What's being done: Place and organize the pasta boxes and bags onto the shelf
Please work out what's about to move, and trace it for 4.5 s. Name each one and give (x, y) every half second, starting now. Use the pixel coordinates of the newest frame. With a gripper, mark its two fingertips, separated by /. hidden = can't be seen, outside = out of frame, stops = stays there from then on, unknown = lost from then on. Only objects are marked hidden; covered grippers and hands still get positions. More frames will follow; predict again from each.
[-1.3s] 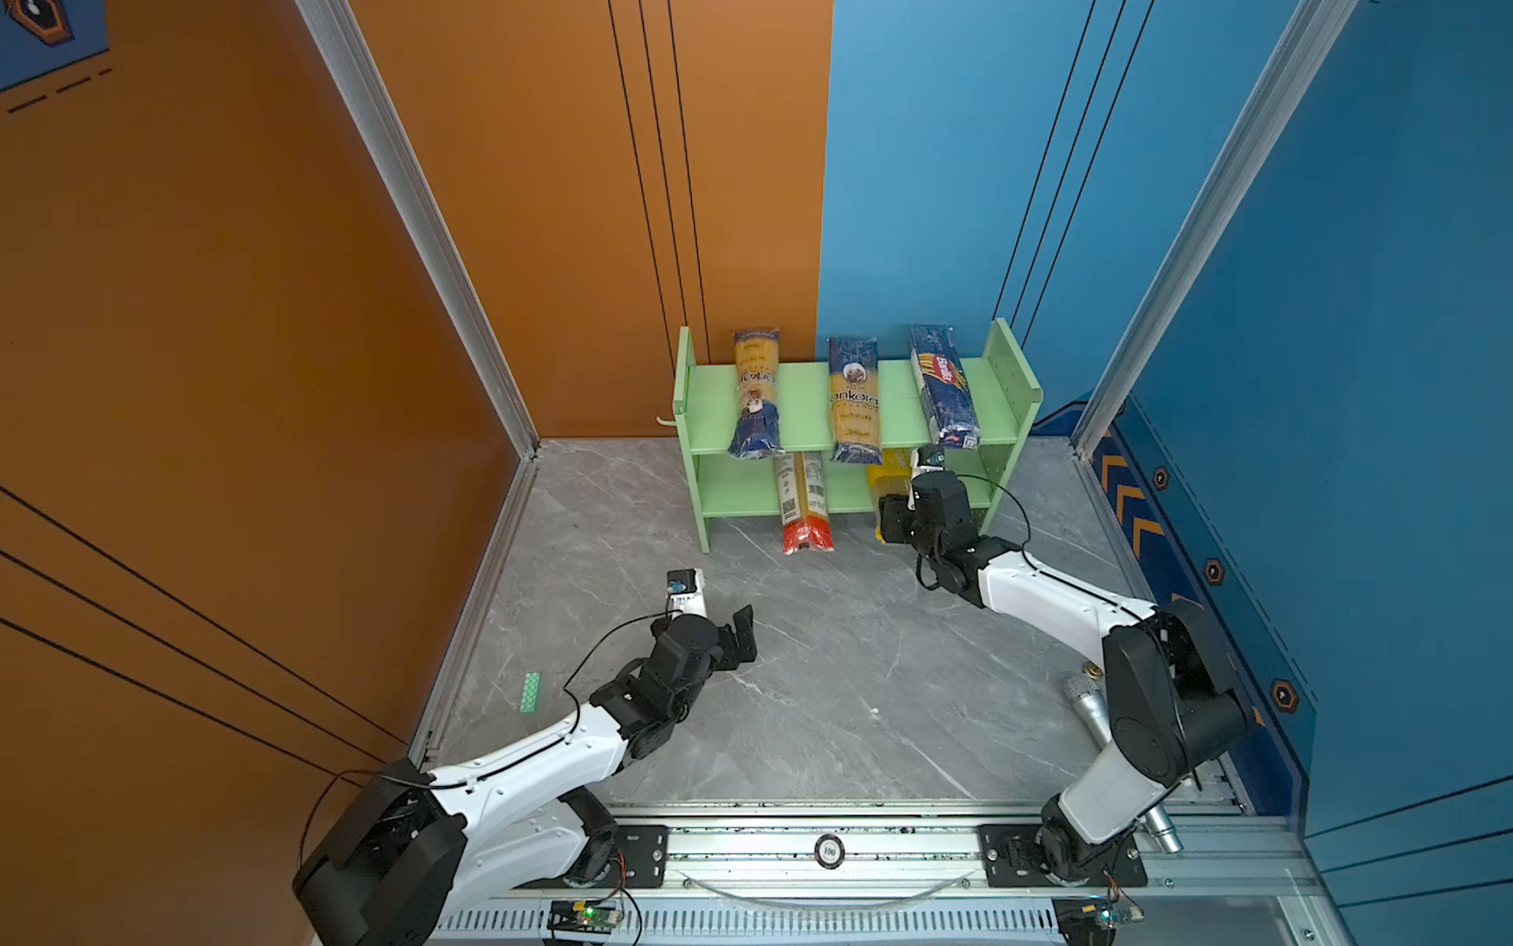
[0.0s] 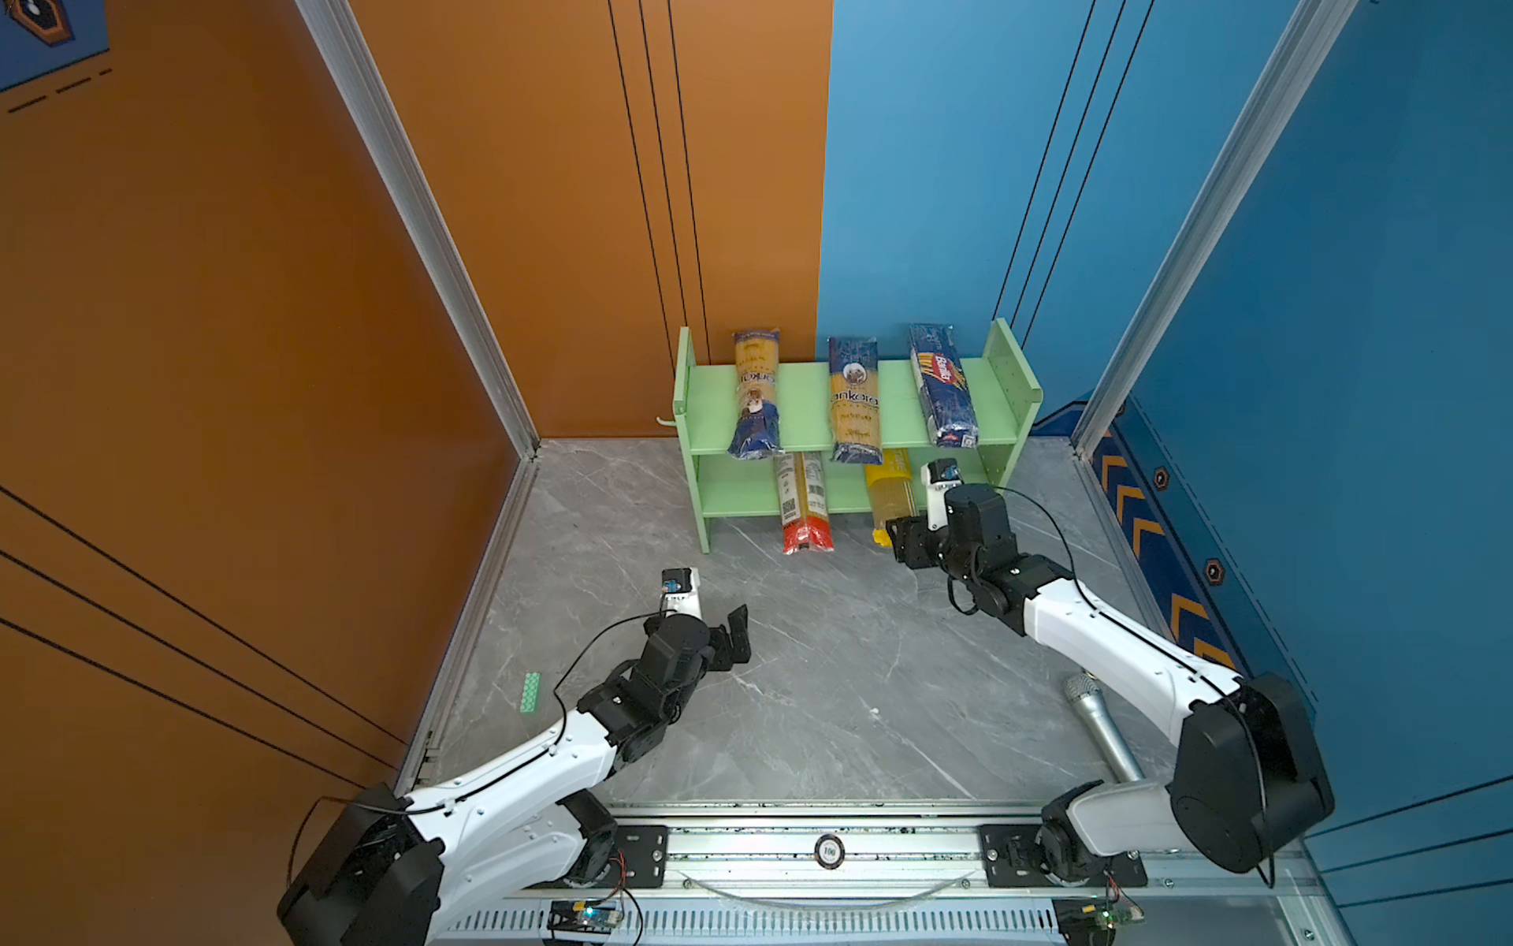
robot's left gripper: (686, 611)/(745, 610) (678, 587)/(739, 591) (641, 567)/(706, 573) (607, 564)/(671, 564) (584, 576)/(646, 573) (591, 578)/(649, 576) (599, 569)/(656, 570) stops
robot's right gripper: (890, 524)/(929, 519) (918, 567)/(959, 556) (967, 572)/(1009, 568) (979, 567)/(1021, 567) (977, 566)/(1018, 566) (973, 566)/(1013, 566) (972, 567)/(1012, 567) (976, 562)/(1016, 562) stops

